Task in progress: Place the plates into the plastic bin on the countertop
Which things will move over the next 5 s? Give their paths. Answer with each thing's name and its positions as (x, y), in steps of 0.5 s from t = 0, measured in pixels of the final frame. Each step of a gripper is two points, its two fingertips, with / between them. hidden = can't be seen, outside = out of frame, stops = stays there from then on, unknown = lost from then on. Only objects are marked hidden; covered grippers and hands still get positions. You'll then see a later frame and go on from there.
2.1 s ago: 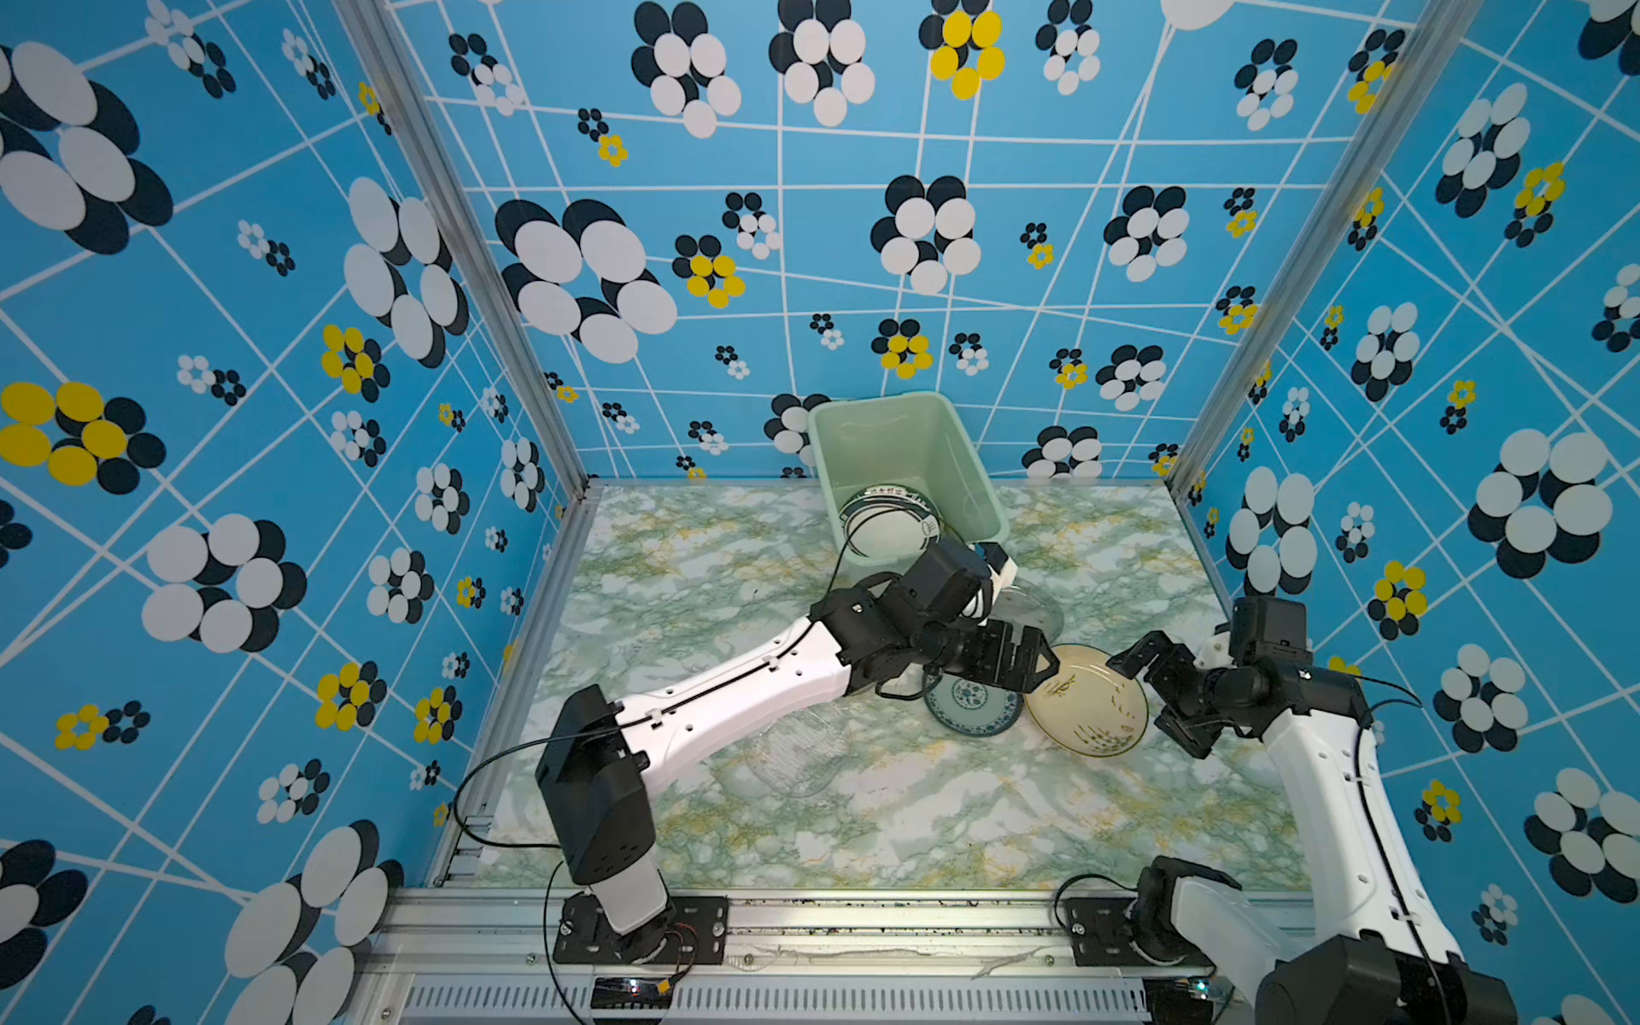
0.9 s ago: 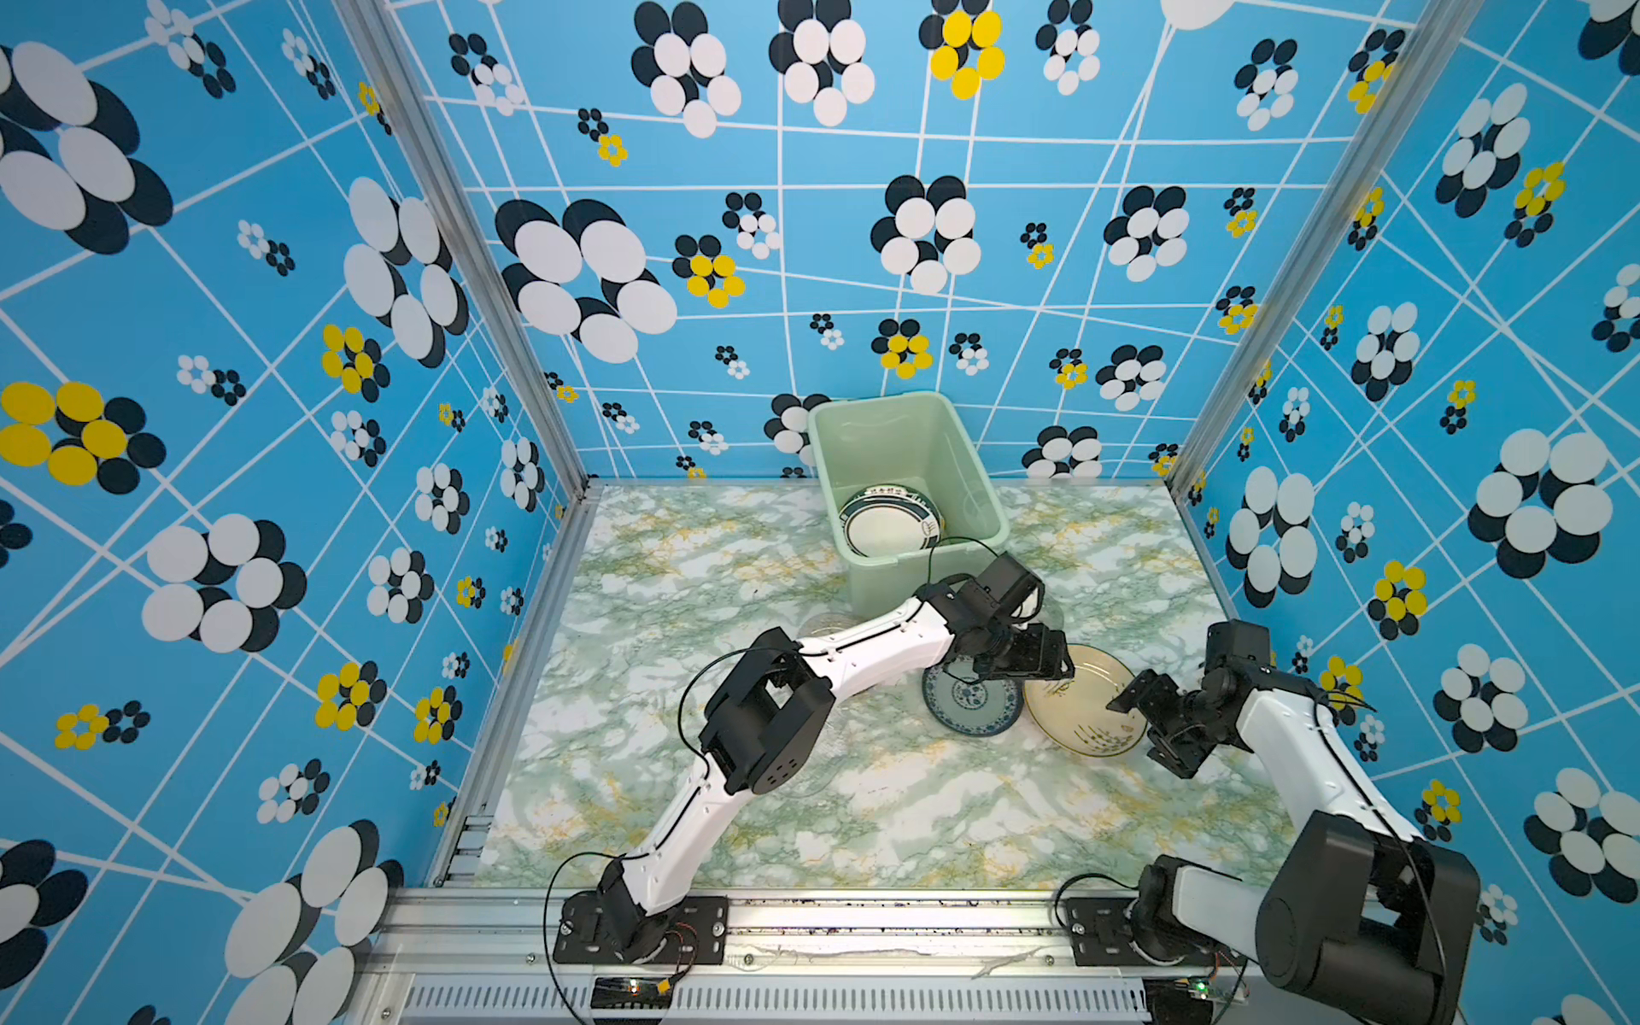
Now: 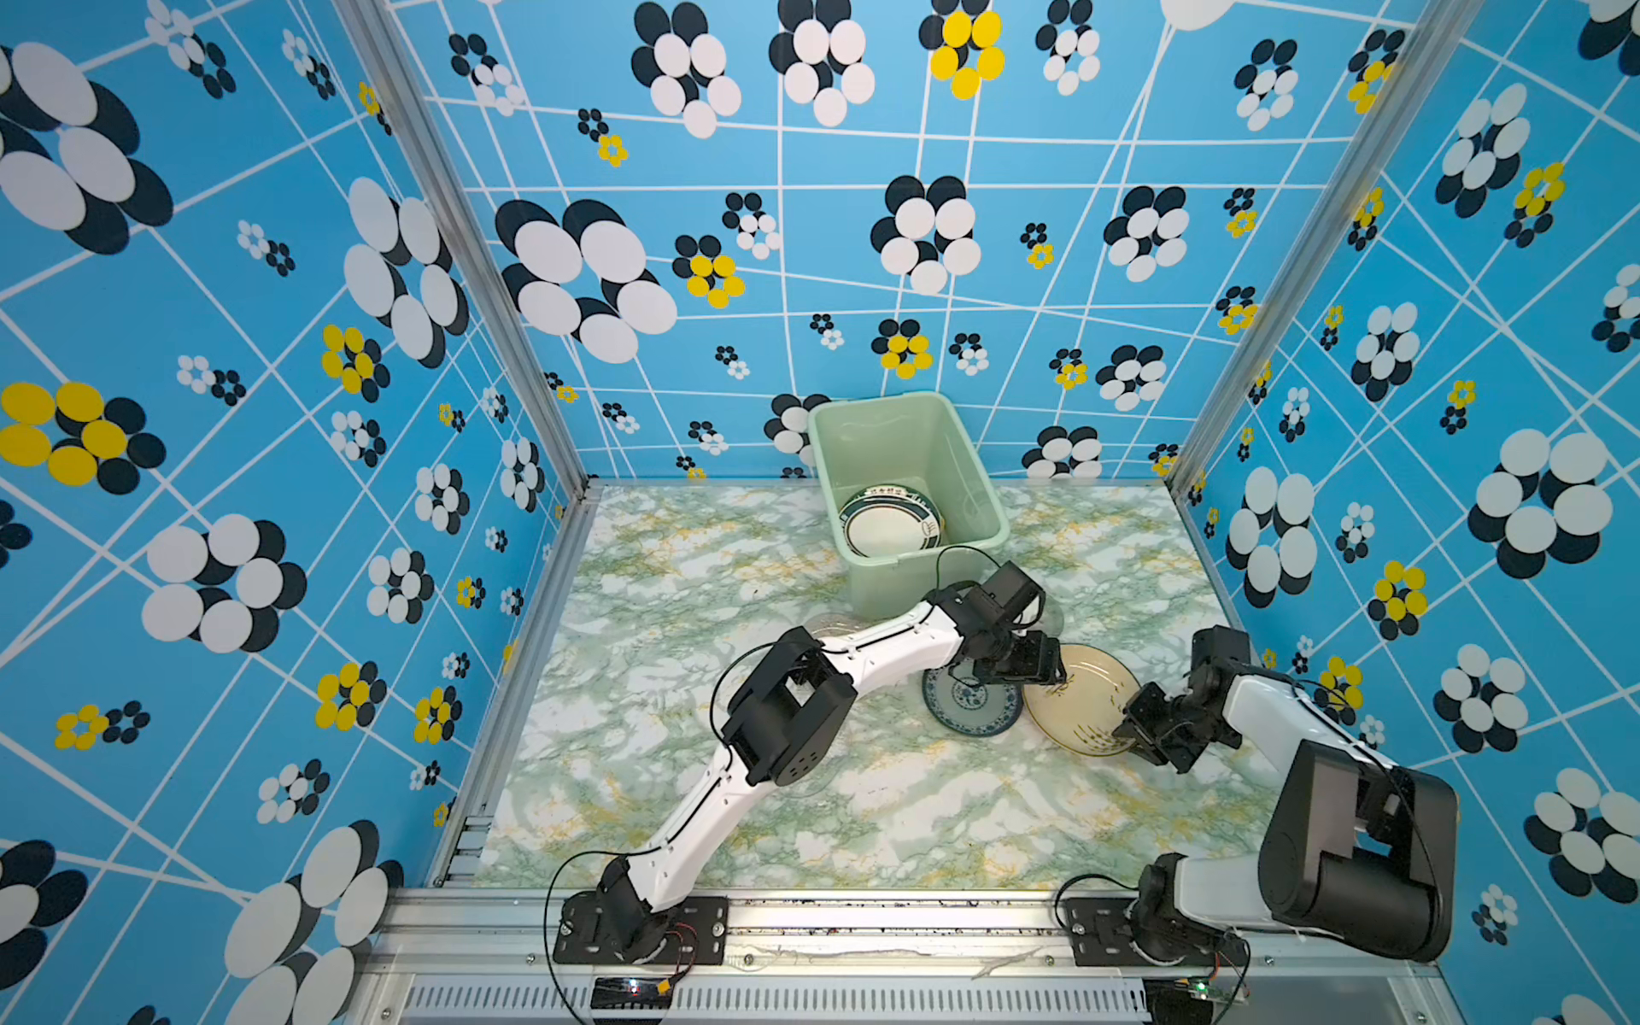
beige plate with leaf pattern: (1084, 700) (1079, 694) (1081, 687) (1083, 679) (1083, 669) (1079, 659) (1061, 648) (1056, 628) (1051, 630) (1051, 623) (1066, 579)
robot's left gripper: (1023, 677)/(1066, 677) (1021, 675)/(1064, 675) (1024, 675)/(1066, 674) (1034, 675)/(1067, 673) (1037, 661)/(1051, 660) (1028, 647)/(1036, 645) (1007, 638)/(1015, 635) (1000, 618)/(1007, 615) (994, 620)/(1002, 617) (992, 610)/(1012, 601) (950, 583)/(984, 566)
robot's right gripper: (1115, 733)/(1126, 746) (1119, 732)/(1123, 737) (1125, 742)/(1128, 745) (1125, 722)/(1128, 725) (1123, 708)/(1125, 711) (1119, 694)/(1124, 704) (1103, 650)/(1126, 693) (1089, 629)/(1095, 651) (1078, 630)/(1080, 638) (1077, 628)/(1079, 635) (1093, 590)/(1095, 599)

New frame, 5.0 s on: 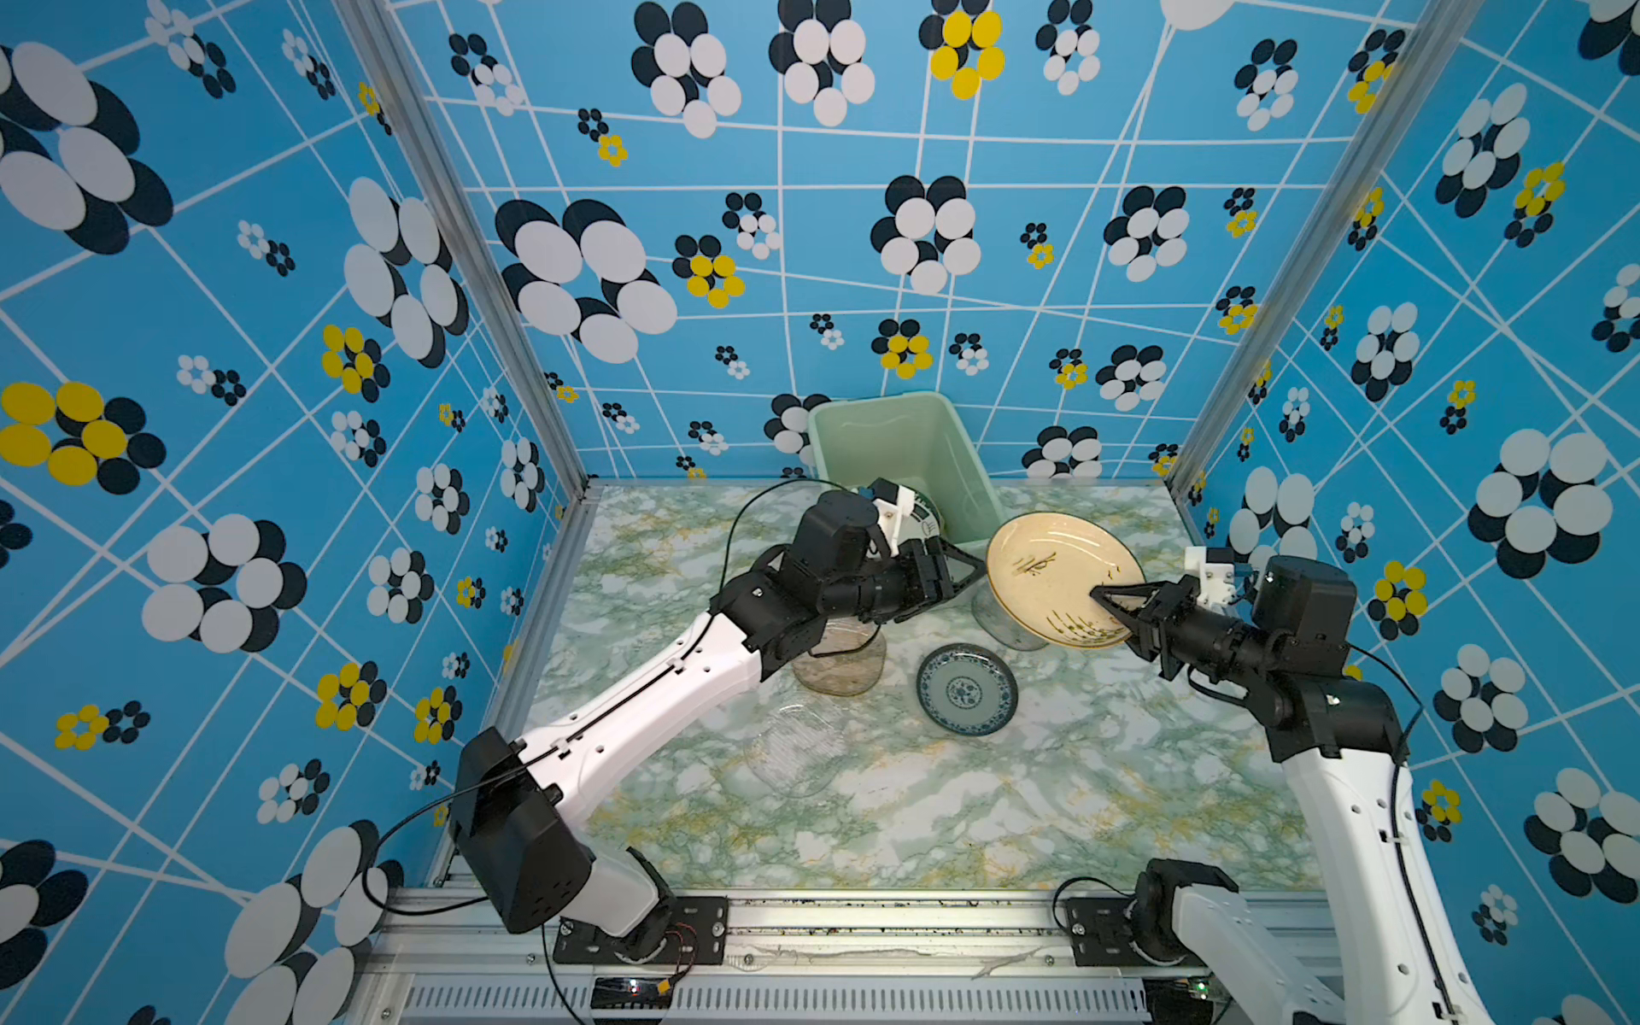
beige plate with leaf pattern: (1066, 579) (984, 523) (910, 456) (904, 485) (897, 494) (894, 492) (890, 500) (887, 512) stops
robot's left gripper: (951, 583)/(984, 567) (785, 527)/(838, 517) (736, 536)/(798, 532) (734, 544)/(794, 535) (741, 550)/(800, 540) (740, 551)/(799, 541) (739, 551)/(798, 540) (726, 552)/(785, 539) stops
robot's right gripper: (1093, 590)/(1095, 599) (1018, 529)/(1023, 537) (941, 455)/(947, 462) (934, 493)/(941, 497) (924, 494)/(930, 499) (922, 492)/(928, 497) (921, 496)/(927, 501) (915, 513)/(921, 518) (909, 509)/(923, 522) (906, 521)/(925, 538) (903, 524)/(924, 545)

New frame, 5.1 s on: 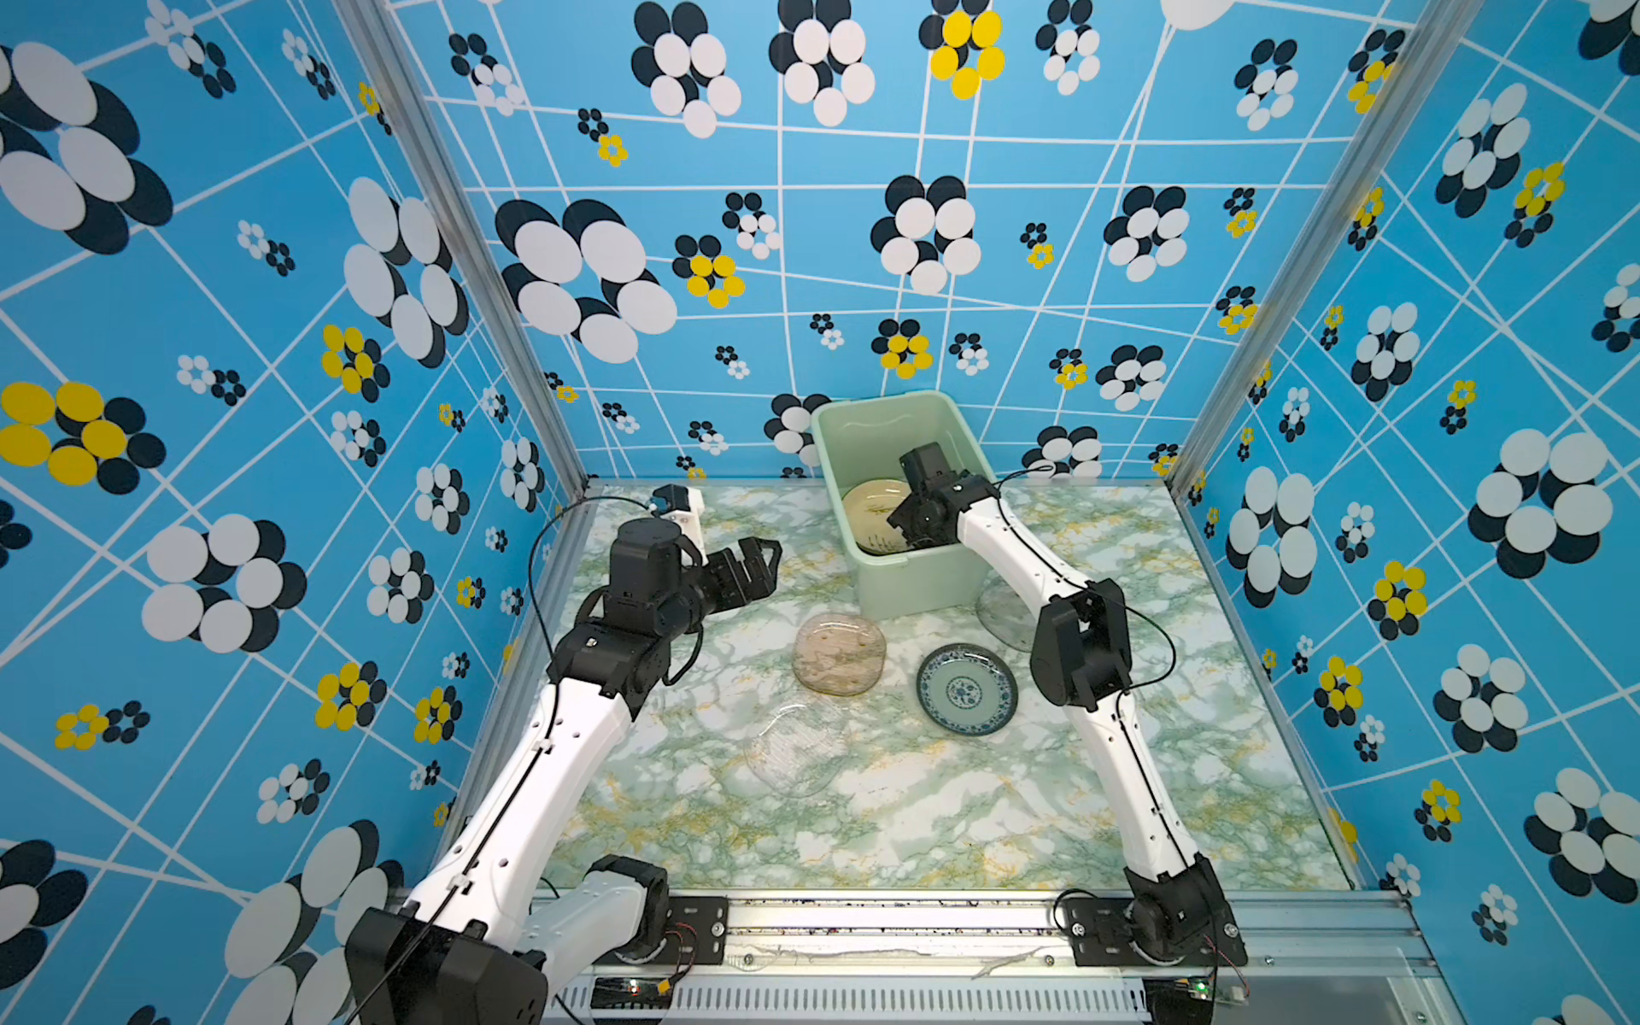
blue patterned plate: (969, 689) (969, 689) (969, 689) (969, 689) (969, 689) (970, 688) (972, 688) (974, 687) (974, 672) (983, 657) (1005, 639)
robot's left gripper: (721, 563)/(778, 547) (714, 570)/(772, 554) (696, 590)/(756, 574) (770, 627)/(825, 623) (869, 687)/(928, 680) (899, 705)/(951, 684) (912, 708)/(960, 690) (931, 698)/(967, 685) (938, 696)/(971, 683) (942, 694)/(975, 681) (948, 661)/(987, 650)
robot's right gripper: (901, 522)/(925, 545) (900, 509)/(938, 543) (910, 467)/(960, 500) (946, 549)/(998, 578) (1013, 665)/(1052, 706) (1022, 670)/(1051, 713) (1007, 671)/(1033, 706) (997, 665)/(1014, 692) (1000, 666)/(1008, 680) (994, 671)/(996, 674) (1025, 646)/(1028, 649)

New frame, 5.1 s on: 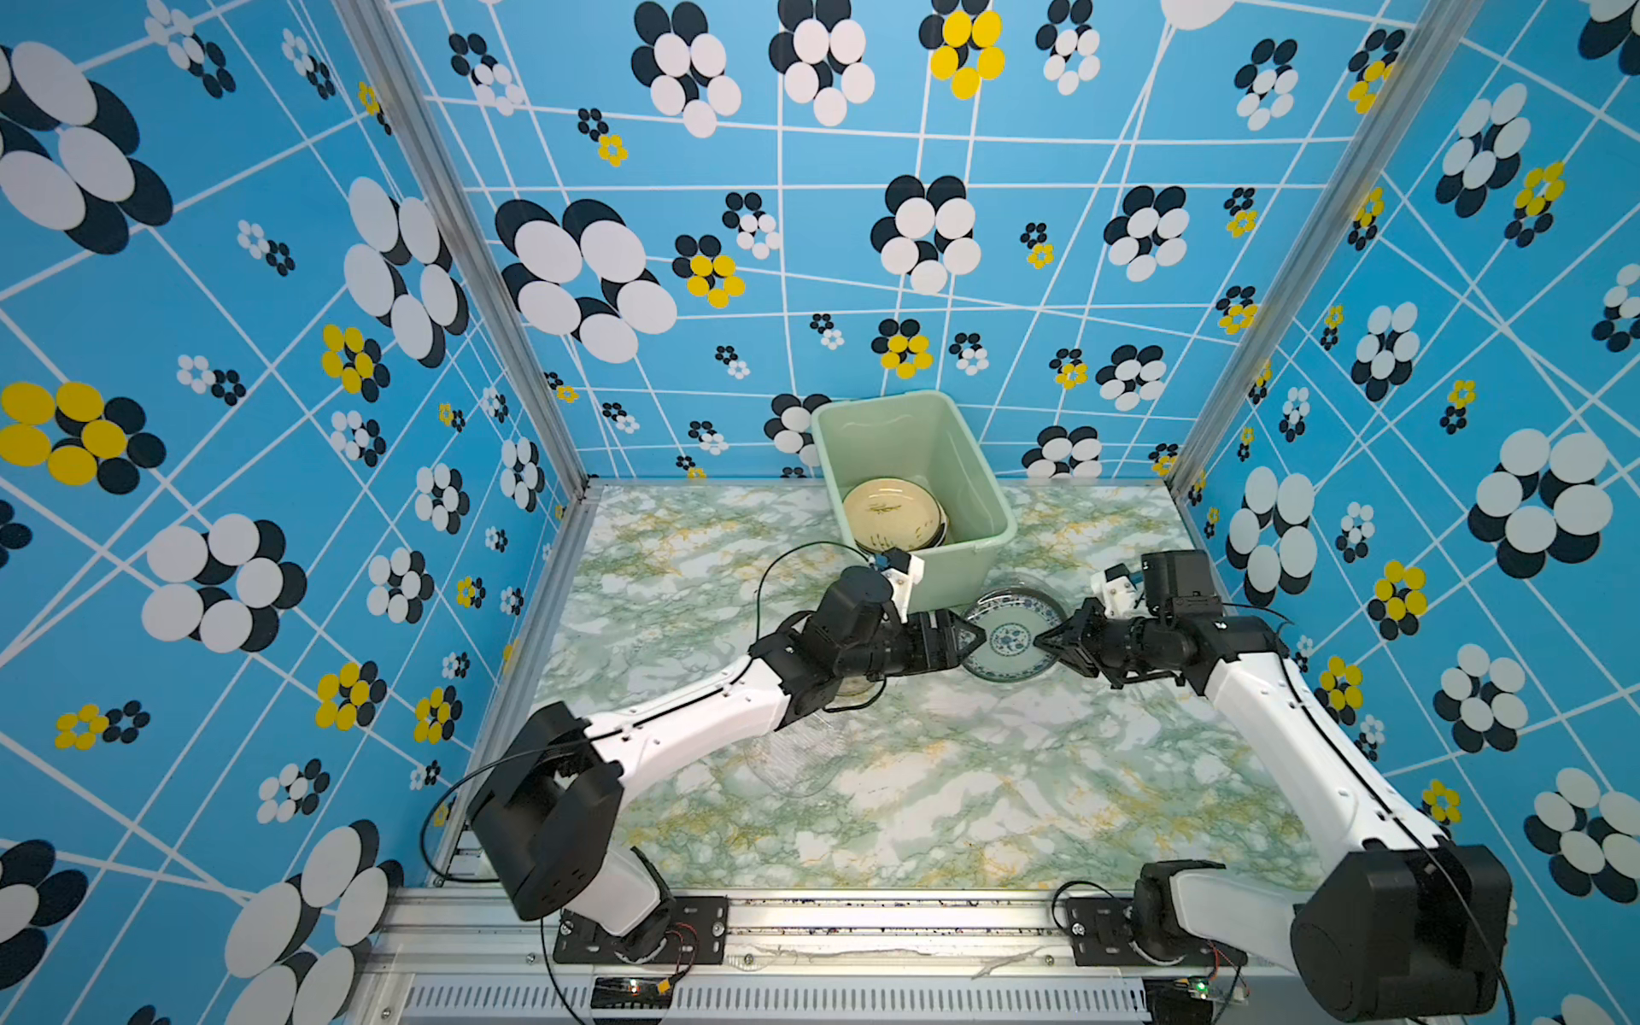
blue patterned plate: (1010, 635) (1017, 591) (997, 536) (949, 489) (910, 470) (911, 474) (912, 479) (897, 505) (892, 518) stops
robot's left gripper: (945, 645)/(985, 637) (827, 599)/(882, 609) (759, 600)/(815, 601) (775, 595)/(829, 591) (776, 591)/(831, 585) (785, 575)/(843, 568) (796, 572)/(854, 564) (802, 564)/(859, 557) stops
robot's right gripper: (1035, 642)/(1038, 645) (1061, 590)/(1064, 594) (1029, 546)/(1032, 550) (972, 495)/(976, 499) (933, 477)/(936, 481) (931, 476)/(934, 480) (923, 486)/(925, 490) (901, 507)/(903, 511) (897, 520)/(898, 524) (887, 515)/(897, 545) (881, 493)/(895, 545)

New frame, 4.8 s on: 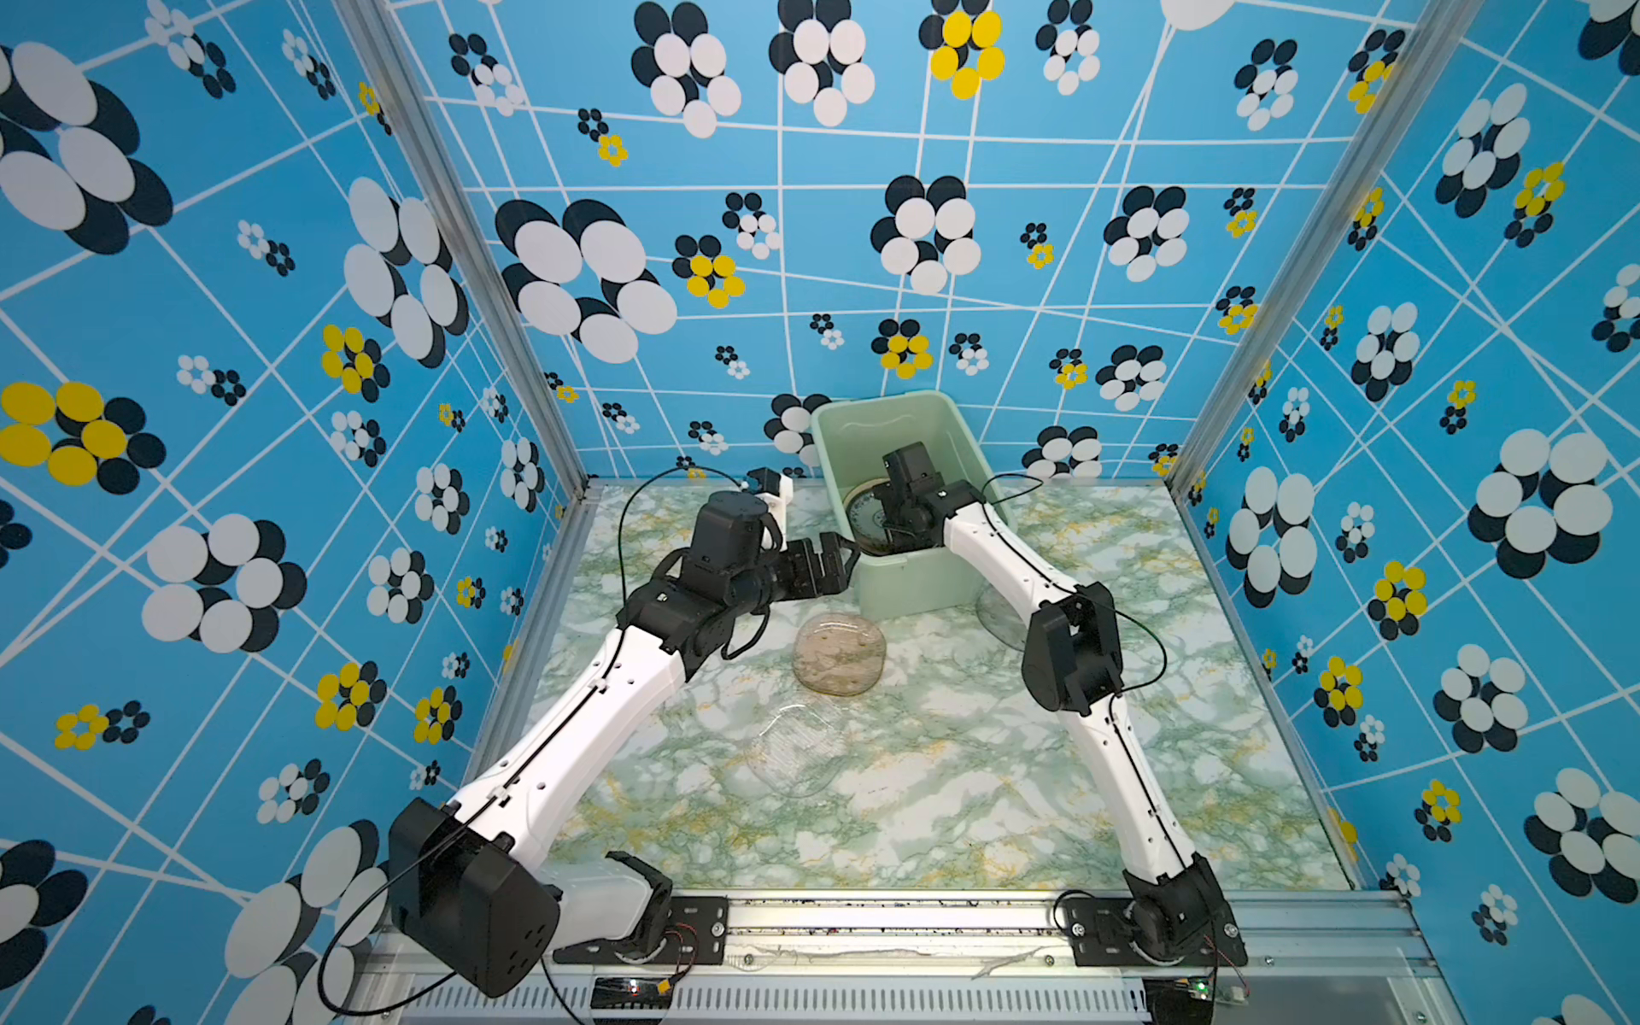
robot's left gripper: (799, 558)/(858, 550) (797, 560)/(856, 551) (787, 566)/(848, 556) (780, 563)/(842, 553) (765, 561)/(829, 553) (776, 573)/(837, 568) (907, 595)/(963, 637) (1012, 621)/(1056, 681) (998, 602)/(1050, 656) (963, 590)/(1020, 631) (932, 584)/(994, 623)
robot's right gripper: (883, 499)/(896, 545) (881, 492)/(890, 545) (883, 492)/(888, 546) (883, 461)/(890, 518) (884, 452)/(896, 511) (934, 396)/(969, 445) (1039, 557)/(1074, 599) (1075, 625)/(1097, 664) (1059, 632)/(1076, 661) (1045, 624)/(1051, 635) (1063, 634)/(1064, 636)

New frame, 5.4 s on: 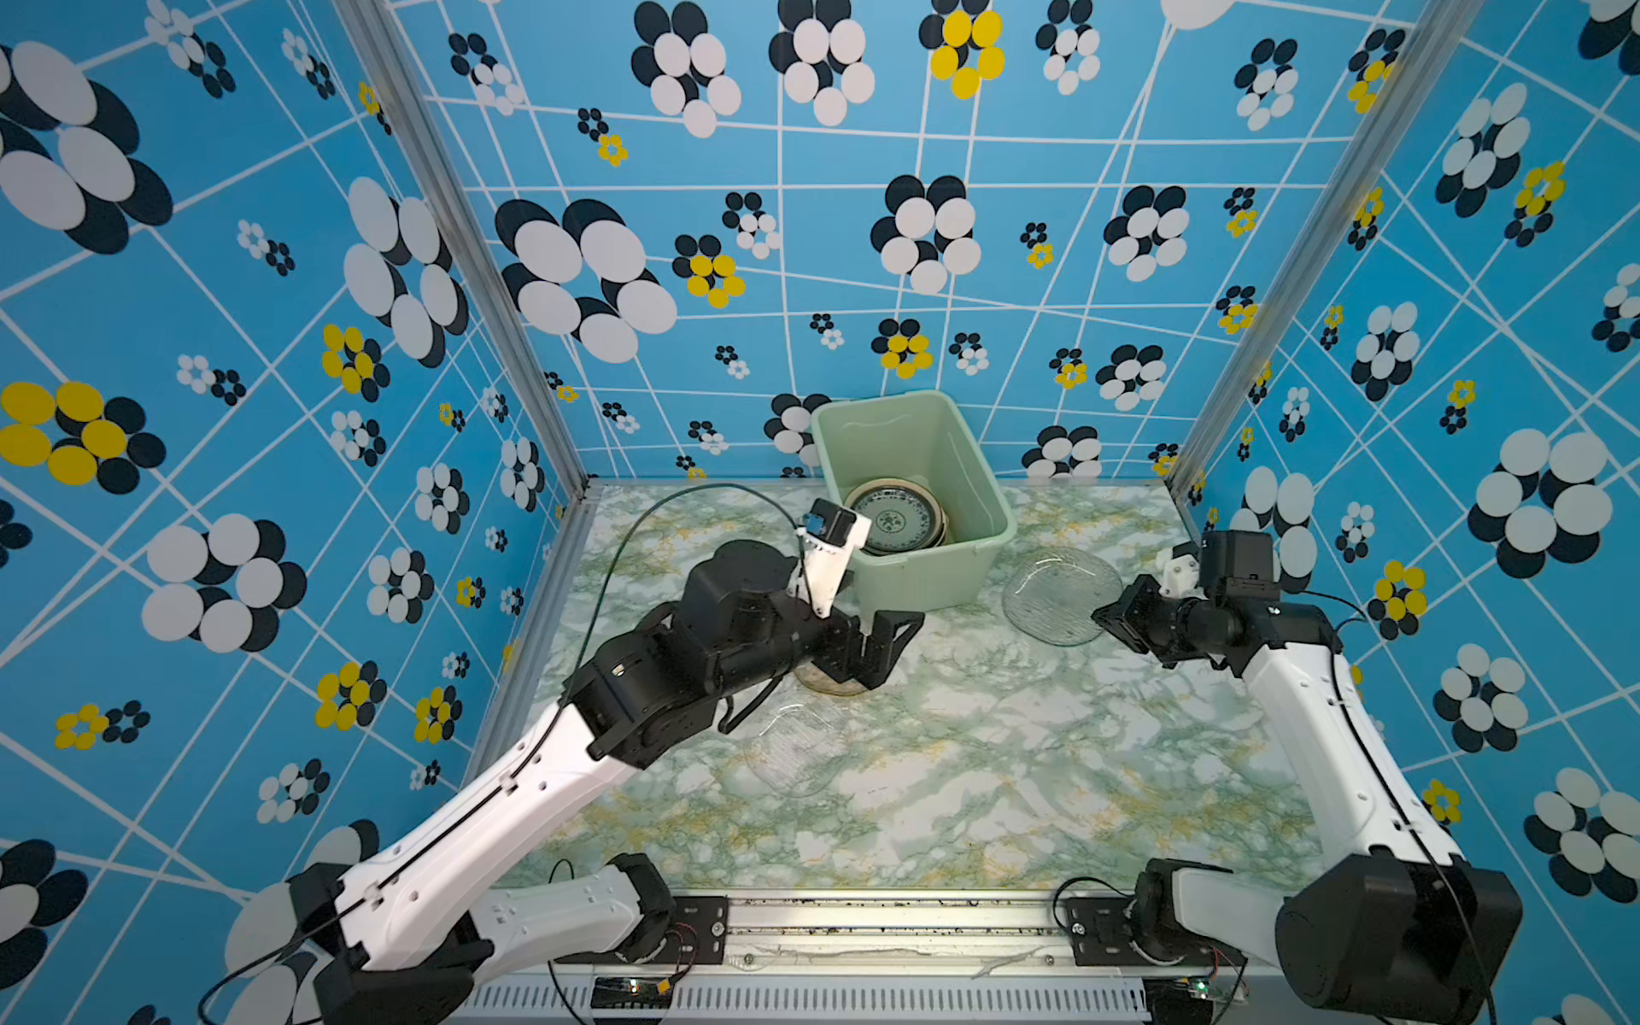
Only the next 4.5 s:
grey glass plate: (1063, 597) (1023, 530) (982, 464) (932, 468) (903, 497) (893, 512) stops
robot's left gripper: (855, 577)/(922, 618) (743, 588)/(815, 616) (744, 566)/(803, 545) (774, 556)/(806, 506) (783, 547)/(815, 495) (785, 544)/(818, 493) (785, 545)/(818, 494) (769, 546)/(809, 499) (711, 593)/(772, 568) (727, 669)/(787, 652)
robot's right gripper: (1094, 616)/(1096, 618) (1085, 554)/(1086, 557) (1015, 502)/(1016, 504) (949, 479)/(950, 481) (923, 511)/(924, 513) (909, 521)/(911, 525) (900, 514)/(911, 536) (895, 499)/(917, 540) (894, 441)/(940, 482) (905, 638)/(951, 661)

